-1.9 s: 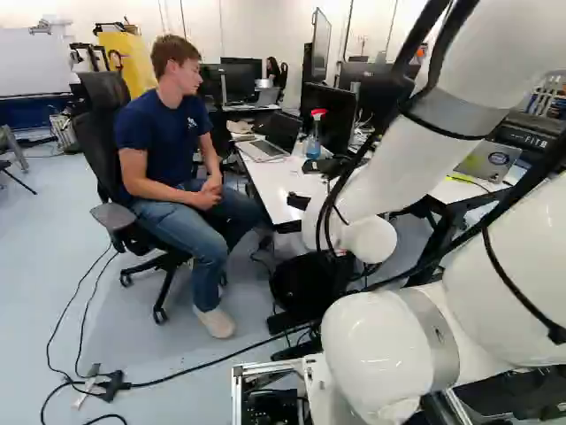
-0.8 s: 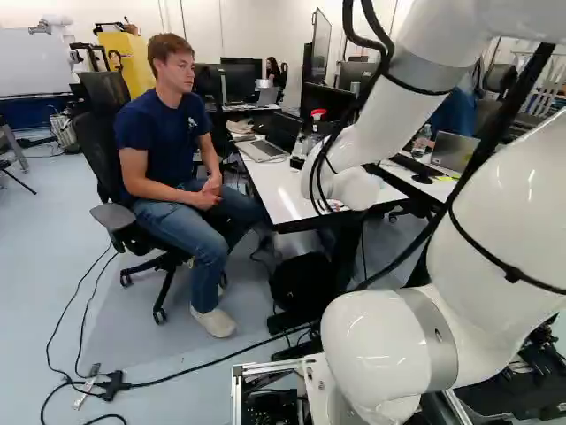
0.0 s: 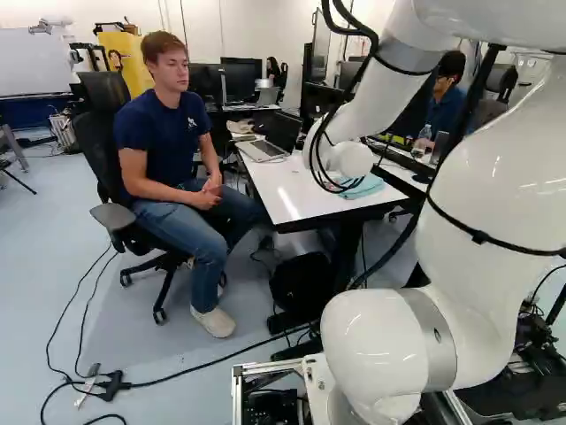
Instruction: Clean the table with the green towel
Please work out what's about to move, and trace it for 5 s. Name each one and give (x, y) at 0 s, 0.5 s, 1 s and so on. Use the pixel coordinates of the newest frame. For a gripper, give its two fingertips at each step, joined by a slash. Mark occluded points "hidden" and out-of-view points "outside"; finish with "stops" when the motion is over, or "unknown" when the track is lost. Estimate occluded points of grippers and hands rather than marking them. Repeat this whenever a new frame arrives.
robot's right gripper: (300, 143)/(335, 144) (307, 147)/(341, 148) (315, 151)/(348, 153) (323, 155)/(355, 157) (330, 161)/(362, 164) (336, 162)/(368, 165) (336, 167)/(367, 171) (335, 175)/(366, 179) (335, 179)/(366, 183) (342, 182)/(358, 184) (347, 183)/(352, 184)

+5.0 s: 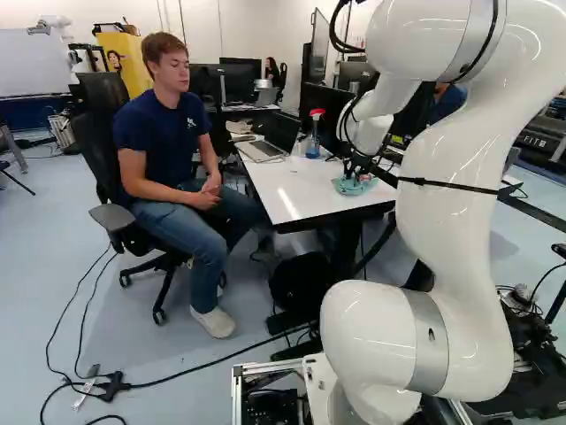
green towel: (354, 184) (354, 183) (355, 179) (351, 173) (341, 170) (327, 168) (314, 166) (303, 165) (300, 164) (300, 167) (300, 174)
robot's right gripper: (347, 183)/(352, 184) (348, 177)/(354, 177) (350, 169)/(355, 169) (350, 161)/(356, 161) (340, 159)/(345, 160) (326, 157)/(332, 157) (313, 155)/(318, 155) (300, 153)/(305, 153) (297, 153)/(302, 153) (297, 155)/(302, 155) (297, 163)/(302, 163)

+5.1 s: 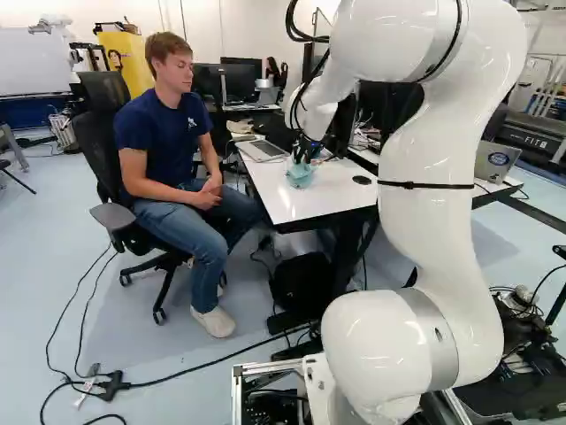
robot's right gripper: (297, 164)/(302, 164) (297, 167)/(302, 167) (297, 171)/(301, 171) (297, 172)/(301, 172) (297, 174)/(302, 174) (296, 174)/(301, 173) (290, 169)/(295, 169) (286, 169)/(291, 168) (288, 173)/(293, 173) (295, 175)/(300, 175) (297, 170)/(302, 170)

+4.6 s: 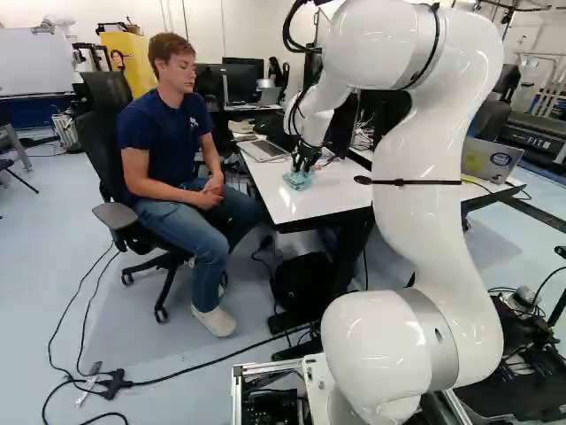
green towel: (298, 180) (295, 177) (292, 174) (291, 177) (293, 180) (298, 180) (300, 178) (302, 176) (304, 171) (308, 171) (314, 176)
robot's right gripper: (297, 174)/(302, 174) (296, 169)/(301, 169) (290, 168)/(295, 168) (288, 172)/(293, 172) (291, 175)/(296, 174) (296, 174)/(301, 174) (298, 173)/(303, 173) (299, 166)/(304, 166) (301, 160)/(306, 160) (304, 158)/(310, 158) (311, 163)/(316, 163)

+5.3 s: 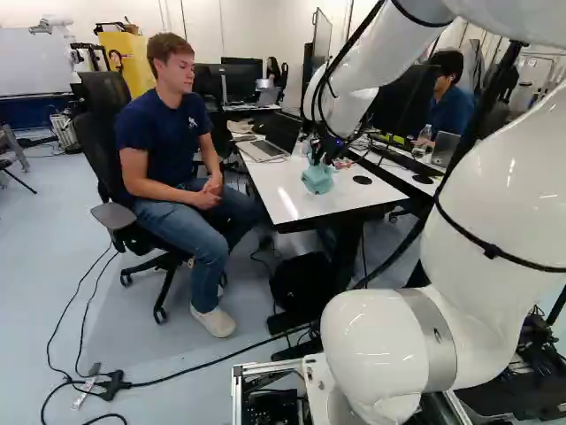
green towel: (317, 179) (318, 180) (324, 178) (332, 174) (341, 171) (352, 171) (355, 179) (355, 181) stops
robot's right gripper: (315, 166)/(321, 166) (315, 166)/(321, 166) (321, 165)/(327, 165) (330, 162)/(335, 162) (339, 159)/(344, 160) (350, 159)/(356, 160) (350, 158)/(364, 160) (341, 155)/(375, 159) (341, 155)/(375, 159) (338, 156)/(372, 160) (335, 158)/(370, 162)

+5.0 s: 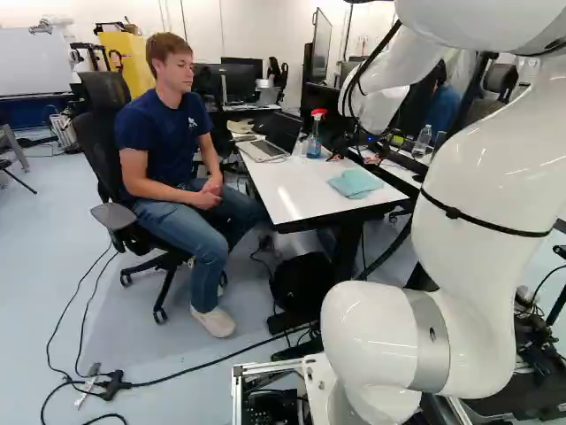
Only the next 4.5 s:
robot's right gripper: (335, 158)/(370, 162) (333, 160)/(369, 163) (331, 161)/(367, 164) (326, 164)/(361, 166) (318, 169)/(353, 171) (307, 176)/(343, 177) (299, 184)/(336, 184) (294, 189)/(332, 188) (292, 193)/(330, 191) (292, 194)/(330, 192)

